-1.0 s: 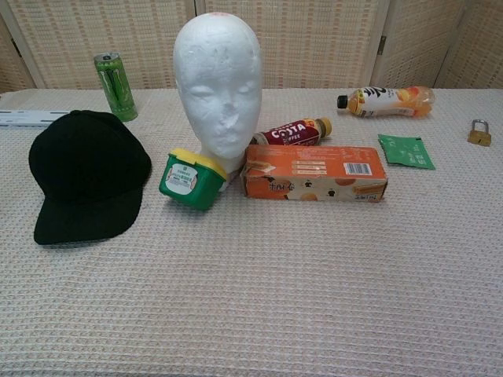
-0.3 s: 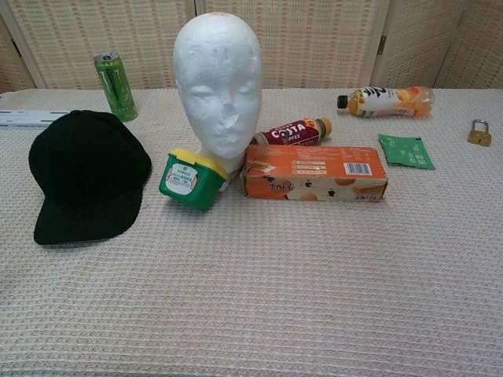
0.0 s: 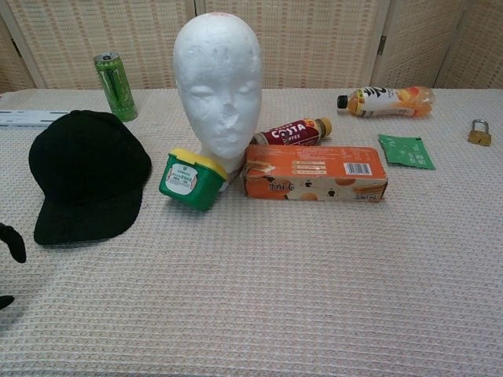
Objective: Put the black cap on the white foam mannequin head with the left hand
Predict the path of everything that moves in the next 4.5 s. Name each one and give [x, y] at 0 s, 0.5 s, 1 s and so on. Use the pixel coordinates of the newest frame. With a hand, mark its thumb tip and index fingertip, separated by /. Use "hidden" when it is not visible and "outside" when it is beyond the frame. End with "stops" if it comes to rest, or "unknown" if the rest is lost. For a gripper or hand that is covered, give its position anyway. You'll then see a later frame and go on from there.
black baseball cap: [89, 176] [89, 176] [89, 176] [92, 168] [88, 118] [81, 12] [157, 1] [230, 15] [220, 55] [217, 64]
left robot hand: [13, 299]/[23, 261] [69, 261]/[77, 218] [79, 244]/[89, 209] [63, 224]/[68, 194] [42, 151]/[53, 119] [20, 38]/[28, 0] outside [182, 36]/[192, 6] [183, 102]/[195, 48] [74, 181]/[93, 61]

